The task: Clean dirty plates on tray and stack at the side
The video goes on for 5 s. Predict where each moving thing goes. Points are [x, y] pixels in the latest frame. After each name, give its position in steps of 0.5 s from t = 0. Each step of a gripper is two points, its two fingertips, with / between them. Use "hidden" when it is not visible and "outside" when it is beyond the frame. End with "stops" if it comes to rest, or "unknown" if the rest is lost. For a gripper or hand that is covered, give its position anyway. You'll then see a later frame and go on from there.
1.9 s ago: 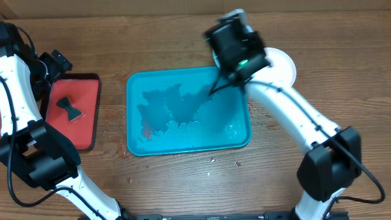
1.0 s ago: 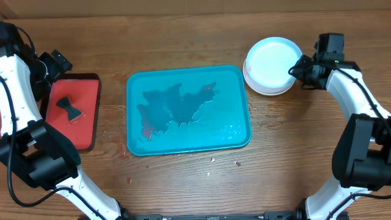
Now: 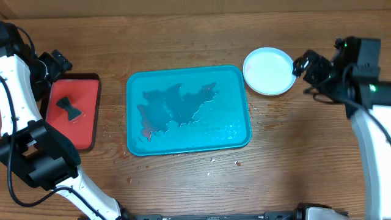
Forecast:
robot's right gripper: [291, 65]/[318, 80] [277, 97]/[306, 110] [277, 101]/[306, 114] [279, 94]/[307, 106] [278, 112]/[304, 116] [273, 128]/[298, 124] [278, 123]/[305, 119] [279, 124]/[308, 122] stops

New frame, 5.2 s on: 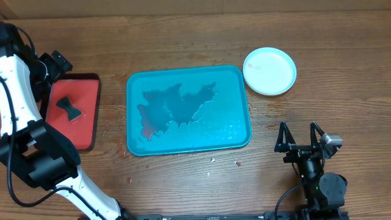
robot's left gripper: [48, 92]/[69, 70] [29, 86]/[56, 62] [91, 101]/[125, 95] [102, 117]/[136, 116] [111, 123]/[145, 128] [100, 130]/[132, 127] stops

